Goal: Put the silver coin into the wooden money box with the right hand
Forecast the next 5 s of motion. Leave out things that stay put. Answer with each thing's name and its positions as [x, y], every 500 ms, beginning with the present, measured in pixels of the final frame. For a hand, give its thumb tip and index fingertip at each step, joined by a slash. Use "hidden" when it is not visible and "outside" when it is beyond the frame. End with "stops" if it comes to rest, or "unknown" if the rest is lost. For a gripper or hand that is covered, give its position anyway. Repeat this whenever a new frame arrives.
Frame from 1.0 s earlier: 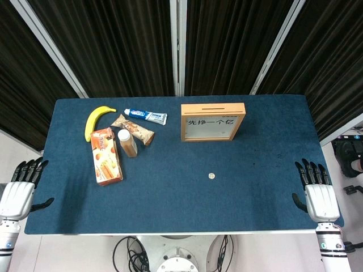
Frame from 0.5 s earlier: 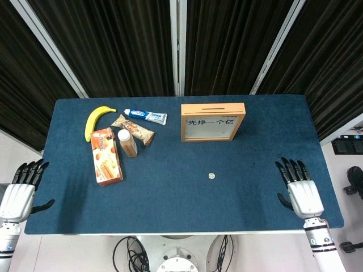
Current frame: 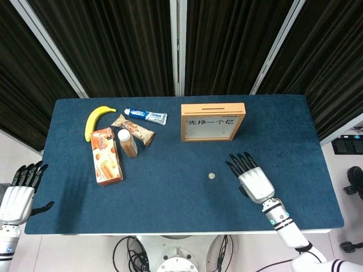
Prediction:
right robot hand: [239, 187]/[225, 161] [224, 184]/[211, 163] [218, 183]/[209, 169] [215, 181]/[209, 171] [214, 180]/[209, 171] [214, 179]/[209, 172] [213, 178]/[210, 174] [214, 178]/[211, 174] stops

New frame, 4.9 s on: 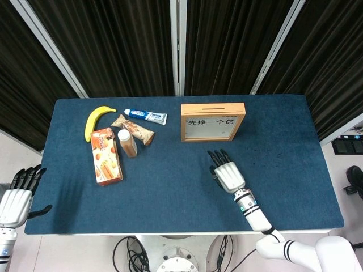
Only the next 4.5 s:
silver coin: [214, 177] [214, 177] [215, 177] [216, 169] [231, 135] [226, 114] [220, 107] [215, 108] [211, 122] [212, 133]
right robot hand: [215, 178]/[213, 175] [215, 178]/[213, 175] [216, 178]/[214, 175] [216, 171]/[214, 167] [233, 137]/[232, 132] [227, 116]/[227, 111] [221, 109]/[221, 104] [216, 110]/[216, 106] [214, 110]/[215, 91] [231, 120]/[232, 90]

